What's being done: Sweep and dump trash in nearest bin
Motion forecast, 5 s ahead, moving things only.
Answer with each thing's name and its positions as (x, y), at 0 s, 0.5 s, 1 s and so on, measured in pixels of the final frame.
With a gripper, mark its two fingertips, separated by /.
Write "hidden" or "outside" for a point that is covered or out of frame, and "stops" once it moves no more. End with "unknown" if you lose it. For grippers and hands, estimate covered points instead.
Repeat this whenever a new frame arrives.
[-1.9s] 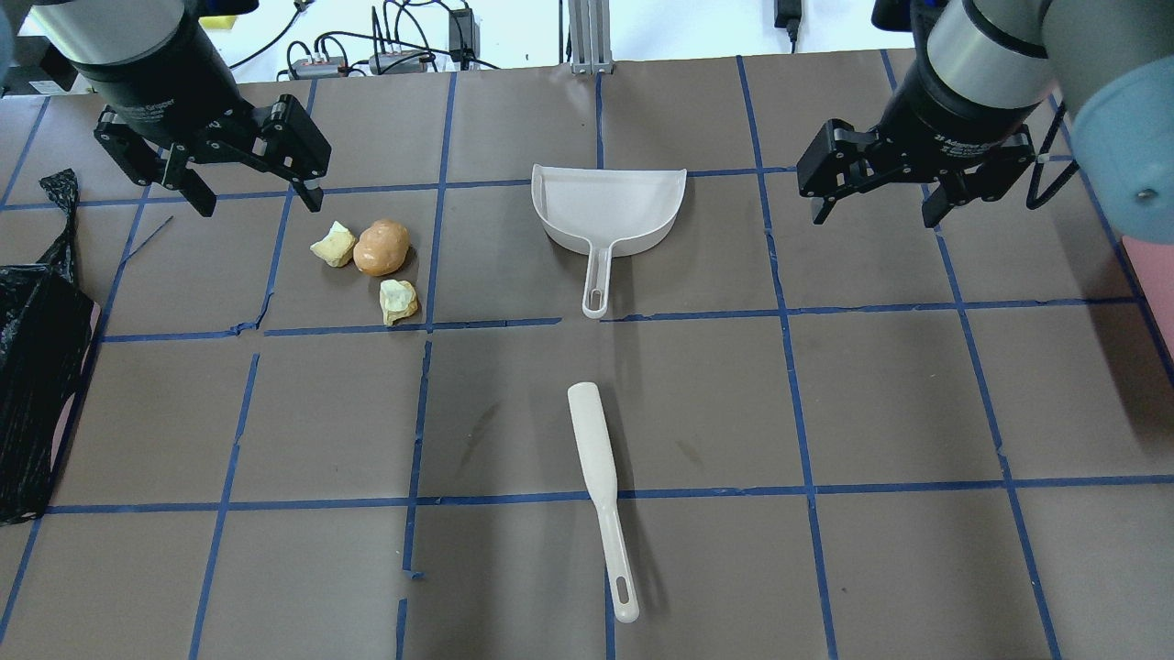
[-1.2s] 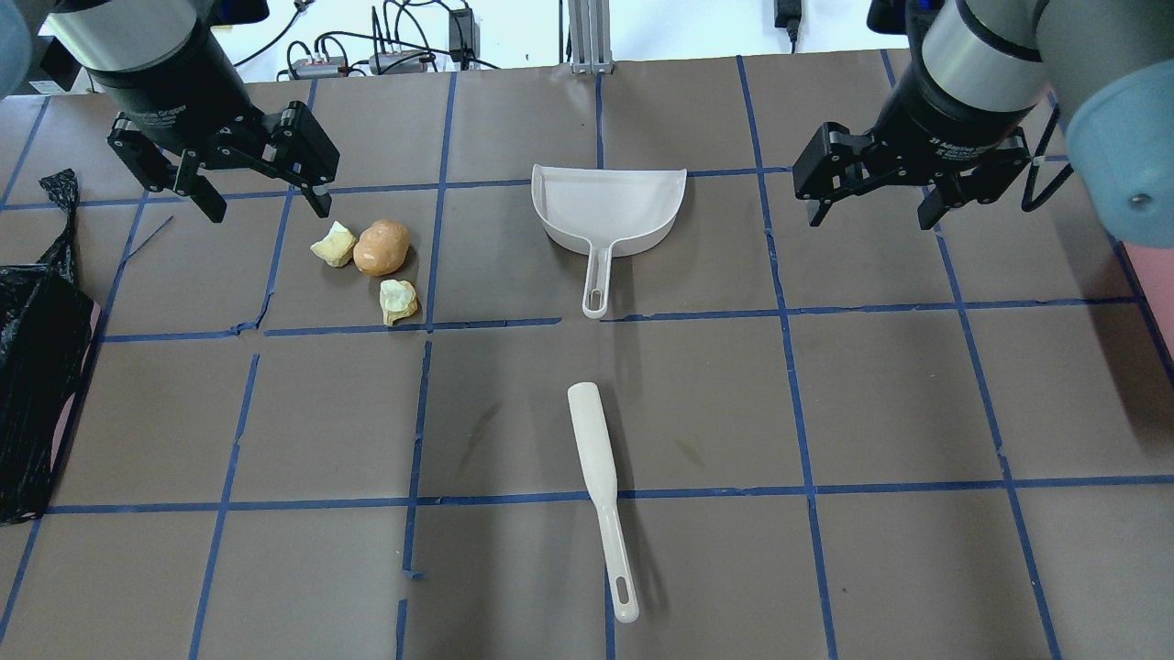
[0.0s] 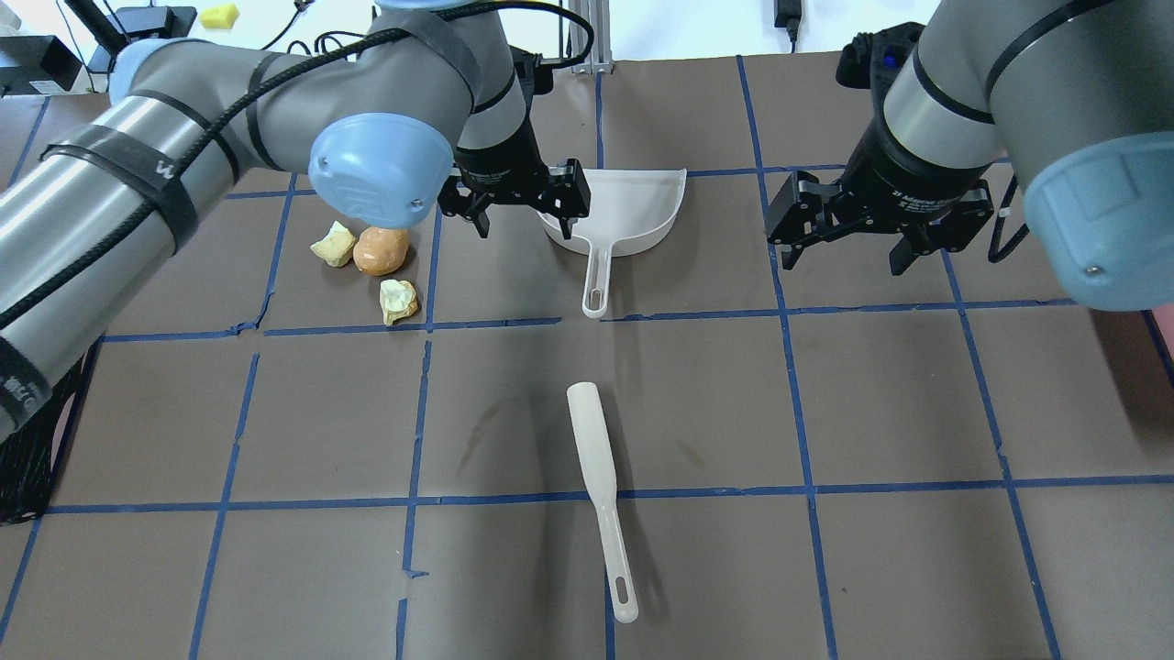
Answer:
white dustpan: (607, 222) (607, 222) (607, 222) (611, 222) (619, 222) (627, 222) (617, 210) (544, 174) (437, 168) (327, 194) (217, 221)
robot's left gripper: (492, 234)/(568, 235) (546, 259)/(616, 262) (566, 290)/(631, 294) (578, 299)/(639, 304) (585, 298)/(635, 302) (592, 300)/(626, 303) (590, 290)/(614, 292) (495, 248)/(519, 252) (339, 222)/(360, 231) (166, 242)/(182, 255) (59, 272)/(67, 289)
robot's right gripper: (790, 260)/(890, 266) (815, 240)/(913, 242) (855, 231)/(952, 232) (857, 232)/(955, 232) (857, 233)/(955, 234) (853, 234)/(951, 235) (847, 235)/(945, 237) (844, 232)/(941, 233) (842, 234)/(939, 235) (802, 253)/(900, 258) (720, 304)/(817, 309)

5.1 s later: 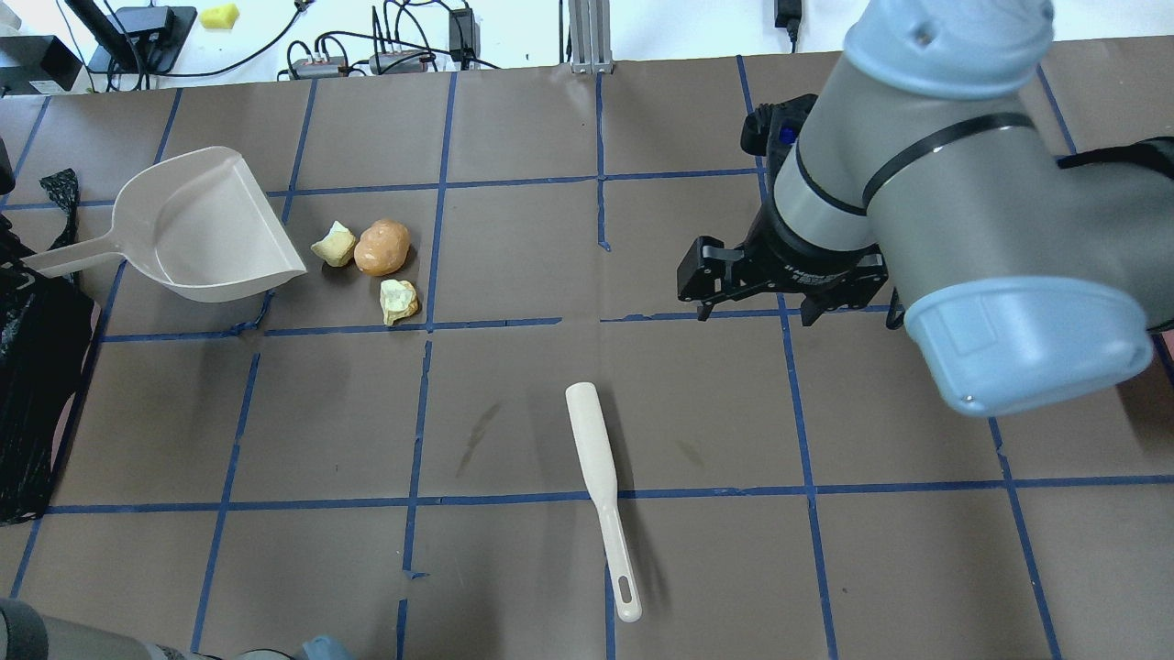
white dustpan: (191, 227) (191, 249) (191, 271) (193, 287) (208, 282) (226, 272) (232, 267) (241, 271) (249, 277) (255, 279) (261, 281)
white hand brush: (602, 495) (602, 495) (602, 495) (602, 495) (602, 495) (602, 495) (602, 495) (602, 495) (600, 492) (594, 480) (588, 468)
robot's left gripper: (45, 275)/(51, 293) (36, 278)/(33, 298) (63, 283)/(56, 303) (72, 281)/(65, 301) (97, 264)/(89, 284) (109, 263)/(103, 283) (115, 267)/(111, 286) (130, 269)/(125, 288) (136, 271)/(129, 290) (148, 277)/(142, 296) (152, 276)/(146, 294)
robot's right gripper: (703, 312)/(799, 318) (632, 360)/(723, 369) (591, 437)/(675, 446) (580, 491)/(662, 497) (573, 524)/(655, 528) (573, 540)/(654, 541) (568, 548)/(647, 547) (574, 561)/(653, 558) (580, 562)/(650, 560) (599, 559)/(625, 558) (597, 551)/(619, 549)

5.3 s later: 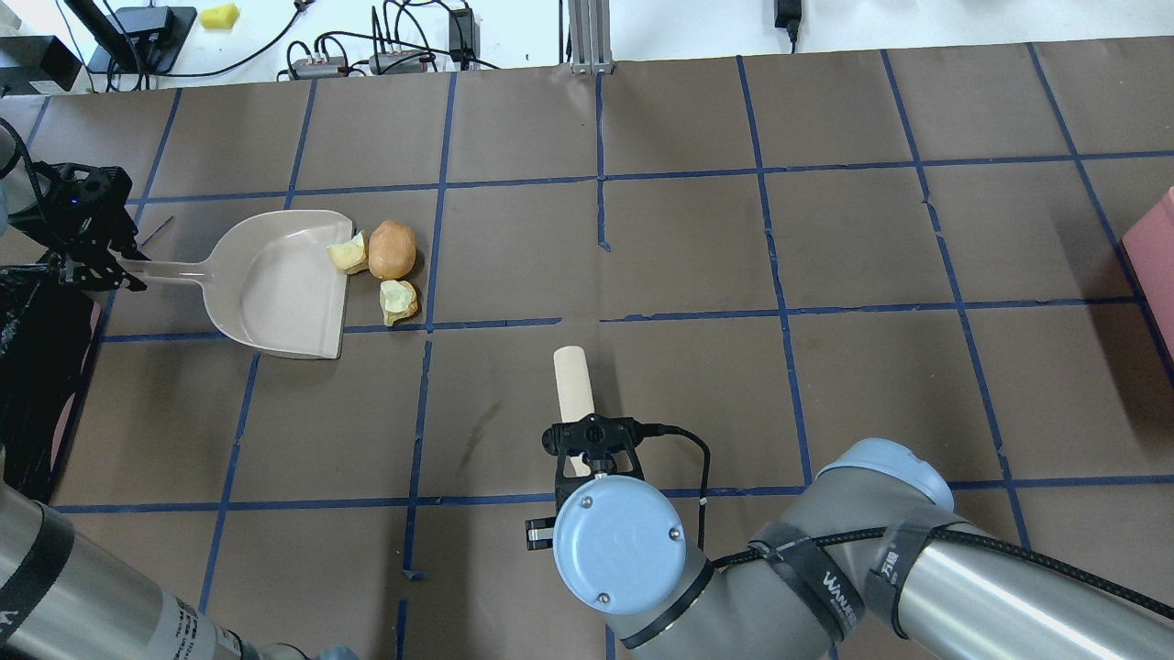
white dustpan: (264, 282) (264, 282) (264, 282) (264, 282) (265, 282) (267, 282) (271, 282) (287, 278) (293, 280) (290, 277) (267, 254)
white hand brush: (585, 462) (524, 394) (463, 331) hidden (404, 293) (363, 296) (302, 300) (287, 294) (314, 272) (367, 258) (433, 256)
brown bread roll: (391, 249) (391, 249) hidden hidden hidden hidden (297, 233) (299, 231) hidden hidden (268, 210)
pale yellow food chunk: (349, 253) (349, 253) (347, 253) hidden hidden hidden hidden hidden hidden (278, 266) (254, 255)
bread piece with orange crust: (398, 301) (398, 301) (398, 301) hidden hidden hidden hidden hidden hidden (295, 316) (276, 298)
robot's left gripper: (152, 275)/(146, 294) (152, 274)/(146, 293) (152, 274)/(145, 293) (151, 273)/(145, 292) (153, 273)/(147, 292) (155, 274)/(149, 293) (156, 273)/(150, 292) (177, 275)/(171, 294) (188, 283)/(183, 302) (187, 280)/(183, 300) (161, 279)/(158, 299)
robot's right gripper: (582, 526)/(604, 523) (529, 444)/(551, 441) (464, 363)/(485, 361) (428, 337)/(448, 335) (420, 353)/(440, 351) (365, 370)/(385, 369) (293, 362)/(315, 363) (268, 357)/(290, 359) (313, 340)/(335, 341) (370, 328)/(392, 328) (436, 331)/(457, 330)

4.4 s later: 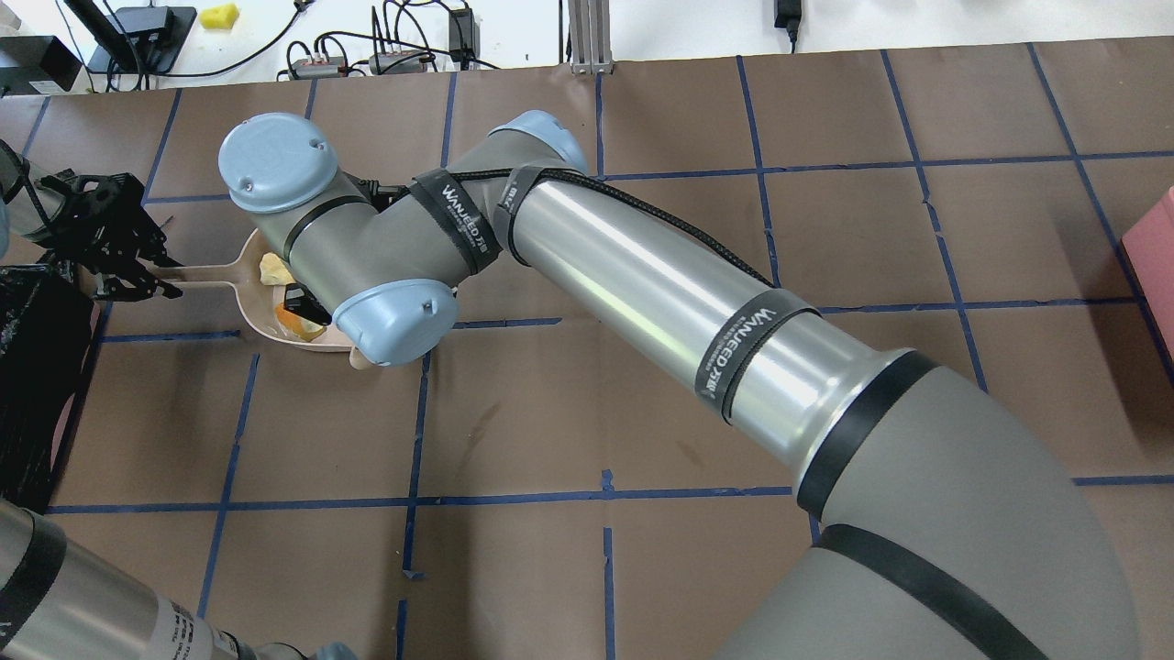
white dustpan: (293, 280) (272, 257) (196, 242) (77, 268) (4, 297) hidden hidden hidden hidden hidden hidden
white hand brush: (358, 259) (424, 255) (471, 279) (526, 337) (572, 398) (603, 449) (604, 459) stops
brown bread roll: hidden (272, 211) (187, 200) hidden hidden hidden hidden hidden hidden hidden hidden
pale yellow food chunk: (281, 268) (259, 256) (177, 247) hidden hidden hidden hidden hidden hidden hidden hidden
bread piece with orange crust: (297, 319) (281, 301) (206, 287) hidden hidden hidden hidden hidden hidden hidden hidden
robot's left gripper: (187, 281)/(183, 300) (169, 279)/(167, 298) (84, 291)/(85, 310) outside outside outside outside outside outside outside outside
robot's right gripper: (362, 330)/(384, 329) (427, 328)/(449, 328) (475, 354)/(498, 354) (531, 415)/(555, 415) (576, 473)/(600, 473) (603, 519)/(626, 519) stops

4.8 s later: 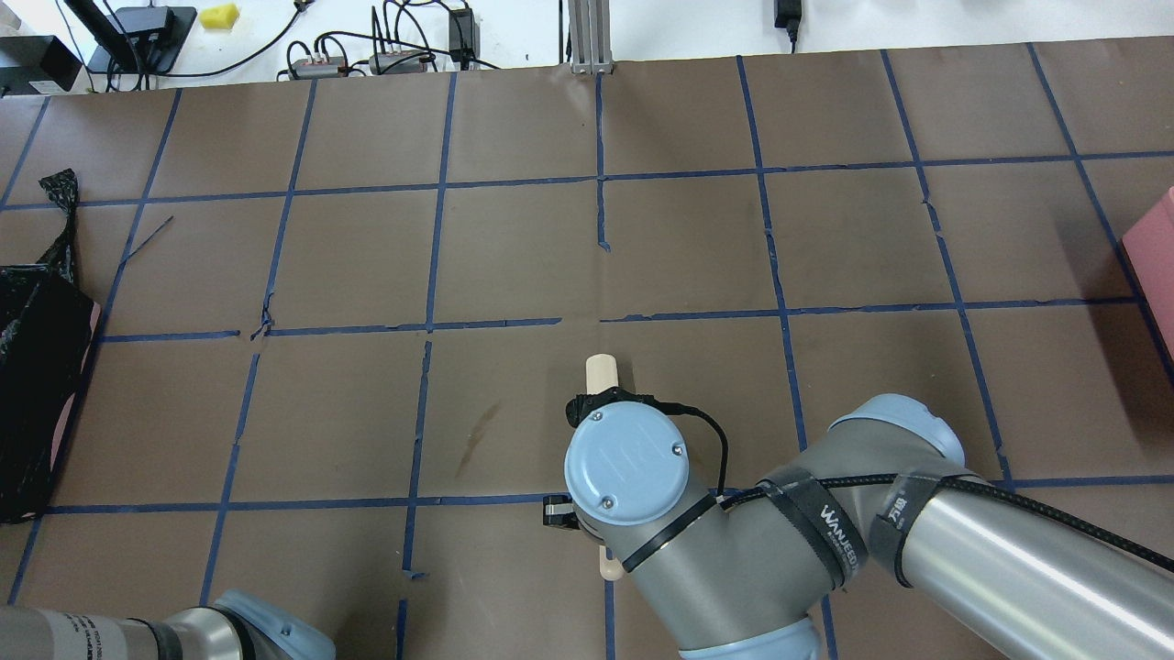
white dustpan: hidden hidden hidden hidden hidden (183, 130) (240, 122) (321, 114) (399, 114) (491, 138) (548, 164)
robot's left gripper: outside outside outside outside outside outside/(5, 194) (106, 163)/(123, 183) (207, 164)/(227, 181) (309, 176)/(334, 188) (436, 207)/(461, 212) (516, 232)/(540, 236)
robot's right gripper: (599, 523)/(622, 523) (598, 523)/(623, 524) (579, 520)/(642, 521) (573, 470)/(647, 471) (594, 390)/(674, 395) (665, 314)/(749, 316) (719, 275)/(804, 276) (726, 274)/(812, 274) (726, 275)/(812, 275) (736, 267)/(824, 266) (737, 263)/(826, 262)

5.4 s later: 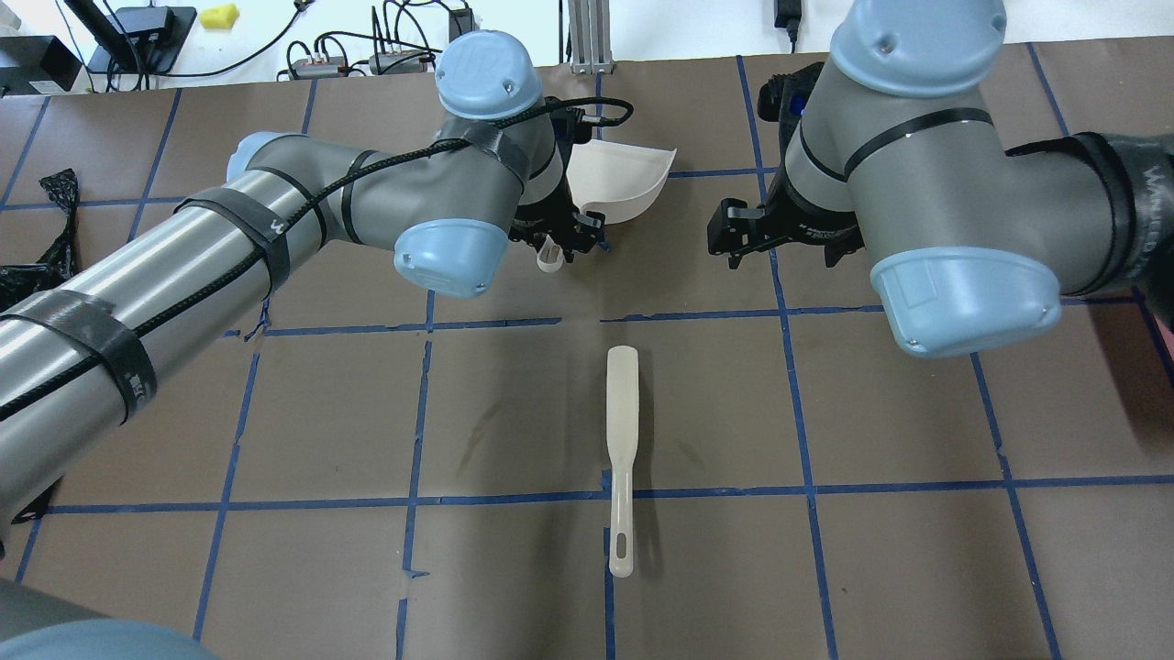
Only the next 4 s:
white dustpan: (594, 185) (621, 203) (621, 225) stops
robot's left gripper: (548, 253)/(571, 257) (579, 274)/(603, 277) (584, 287)/(618, 290) (537, 261)/(606, 262) (433, 231)/(505, 230) (325, 210)/(409, 209) (264, 182)/(358, 177) (235, 184)/(334, 181) (238, 188)/(336, 187)
robot's right gripper: (736, 260)/(825, 259) (736, 258)/(826, 257) (746, 261)/(836, 258) (773, 252)/(865, 248) (790, 218)/(885, 215) stops

